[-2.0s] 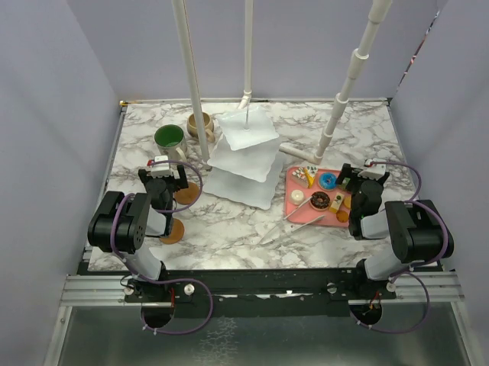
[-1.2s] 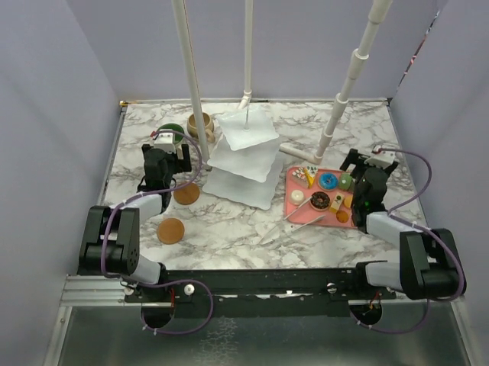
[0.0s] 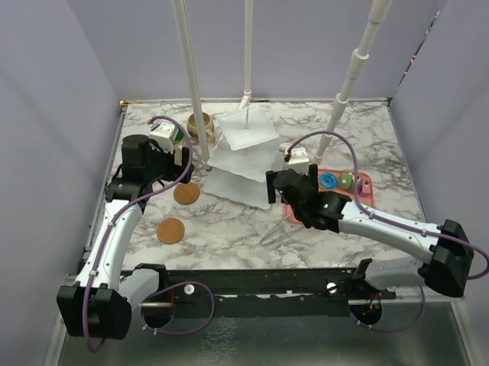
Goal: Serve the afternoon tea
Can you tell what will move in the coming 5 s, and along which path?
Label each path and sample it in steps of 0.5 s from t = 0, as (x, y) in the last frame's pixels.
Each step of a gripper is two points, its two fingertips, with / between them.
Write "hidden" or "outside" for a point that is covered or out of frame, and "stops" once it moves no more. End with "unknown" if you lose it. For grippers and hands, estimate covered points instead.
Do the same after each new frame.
metal tongs with white paw tips: (291, 222) (291, 222) (291, 222) (291, 222) (291, 222) (290, 223) (287, 227) (270, 227) (264, 222) stops
robot's left gripper: (167, 159)/(193, 167) (170, 156)/(195, 168) (174, 158)/(198, 173) (178, 164)/(200, 179) (178, 165)/(200, 181) (179, 165)/(200, 183) (190, 167)/(208, 187) (216, 185)/(225, 211) (233, 200)/(235, 223) (236, 215)/(236, 224) (235, 218)/(235, 225)
robot's right gripper: (274, 184)/(303, 180) (279, 206)/(307, 207) (275, 210)/(298, 213) (280, 207)/(296, 211) (285, 209)/(290, 210) (289, 213)/(290, 214) (282, 216)/(282, 216) (254, 226)/(254, 226) (246, 229)/(246, 229) (244, 228)/(244, 228) (248, 229)/(248, 229)

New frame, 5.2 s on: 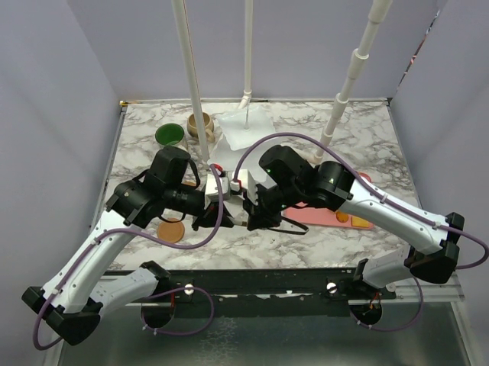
metal tongs with white paw tips: (266, 218) (267, 206) (271, 172) (278, 121) (276, 115) (276, 111) (284, 117) (283, 115) (283, 113) (283, 111) (286, 110)
robot's left gripper: (234, 223)/(234, 223) (239, 216)/(239, 217) (253, 188)/(253, 188) (250, 143)/(250, 143) (229, 136)/(229, 137) (243, 140)/(243, 140) (246, 147)/(246, 147) (245, 147)/(245, 147) (246, 145)/(245, 145) (248, 144)/(248, 144) (247, 141)/(247, 142)
robot's right gripper: (248, 229)/(248, 228) (251, 234)/(251, 207) (261, 193)/(273, 157) (278, 205)/(291, 173) (263, 131)/(273, 112) (268, 134)/(268, 104) (257, 109)/(257, 90) (255, 130)/(253, 106) (259, 132)/(253, 104) (249, 111)/(249, 109) (256, 104)/(256, 104)

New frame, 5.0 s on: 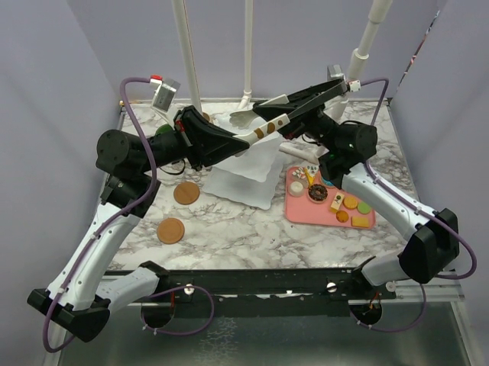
metal tongs with white paw tips: (286, 110) (283, 111) (281, 116) (283, 123) (284, 129) (284, 129) (284, 130) (283, 130) (279, 130) stops
robot's left gripper: (247, 141)/(247, 142) (247, 140)/(247, 140) (238, 147)/(238, 148) (247, 154)/(247, 154) (249, 156)/(249, 157) (250, 155)/(250, 156) (250, 156)/(250, 156) (250, 157)/(250, 158) (249, 159)/(249, 159) (247, 157)/(247, 157) (242, 158)/(242, 159)
robot's right gripper: (255, 104)/(255, 104) (255, 106)/(255, 103) (271, 142)/(265, 113) (279, 148)/(271, 114) (280, 155)/(267, 122) (280, 155)/(271, 117) (280, 155)/(269, 120) (283, 160)/(269, 126) (282, 153)/(266, 123) (284, 149)/(263, 121) (284, 154)/(266, 119)

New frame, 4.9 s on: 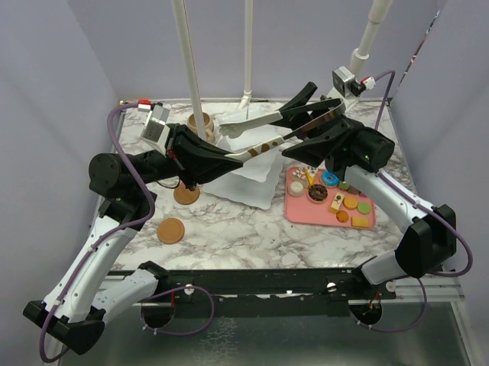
metal tongs with white paw tips: (279, 128) (279, 130) (280, 132) (282, 135) (287, 138) (301, 152) (310, 164) (313, 173) (314, 180) stops
robot's left gripper: (242, 158)/(242, 158) (243, 160)/(243, 161) (244, 160)/(244, 161) (245, 159)/(244, 164) (241, 142)/(244, 179) (206, 133)/(229, 160) (208, 140)/(230, 166) (214, 149)/(234, 176) (215, 151)/(234, 179) stops
robot's right gripper: (283, 150)/(264, 120) (277, 164)/(263, 122) (267, 151)/(261, 123) (267, 150)/(263, 130) (271, 147)/(271, 126) (286, 151)/(297, 143) (315, 155)/(328, 153) (320, 171)/(337, 172) (319, 178)/(339, 180) (322, 175)/(335, 176) (320, 168)/(332, 170)

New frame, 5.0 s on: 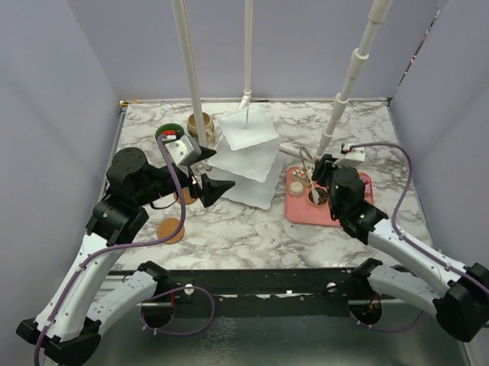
metal tongs with white paw tips: (312, 178) (312, 178) (312, 178) (313, 179) (312, 170) (309, 154) (298, 140) (288, 134) (270, 140) (262, 147) (255, 170)
robot's left gripper: (218, 153)/(235, 182) (215, 155)/(233, 184) (216, 155)/(233, 184) (216, 156)/(234, 185) (217, 156)/(234, 185) (224, 159)/(239, 187) (248, 153)/(258, 176) (270, 141)/(277, 164) (276, 138)/(280, 153) (276, 147)/(276, 147) (268, 181)/(268, 182)
robot's right gripper: (317, 160)/(330, 162) (307, 165)/(316, 166) (308, 176)/(316, 176) (310, 185)/(313, 185) (312, 184)/(312, 184) (307, 170)/(307, 170) (293, 158)/(293, 158) (283, 155)/(283, 155) (268, 163)/(268, 163) (262, 162)/(261, 151) (282, 160)/(282, 137)

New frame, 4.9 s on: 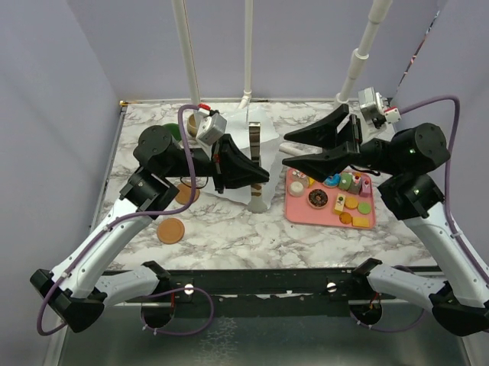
metal tongs with white paw tips: (255, 168) (255, 178) (261, 169) (271, 159) (280, 149) (288, 144) (289, 146) (290, 147) (293, 147) stops
robot's left gripper: (270, 175)/(270, 175) (268, 187)/(268, 187) (274, 179)/(274, 180) (272, 168)/(273, 194) (267, 179)/(267, 193) (266, 185)/(266, 186) (265, 186)/(265, 187) (263, 190)/(263, 192) (265, 188)/(265, 189) stops
robot's right gripper: (283, 159)/(284, 136) (260, 159)/(258, 143) (256, 151)/(256, 150) (274, 127)/(274, 127) (285, 129)/(285, 129) (295, 123)/(295, 123) (284, 156)/(289, 125) (288, 176)/(280, 138) (282, 168)/(272, 134) stops

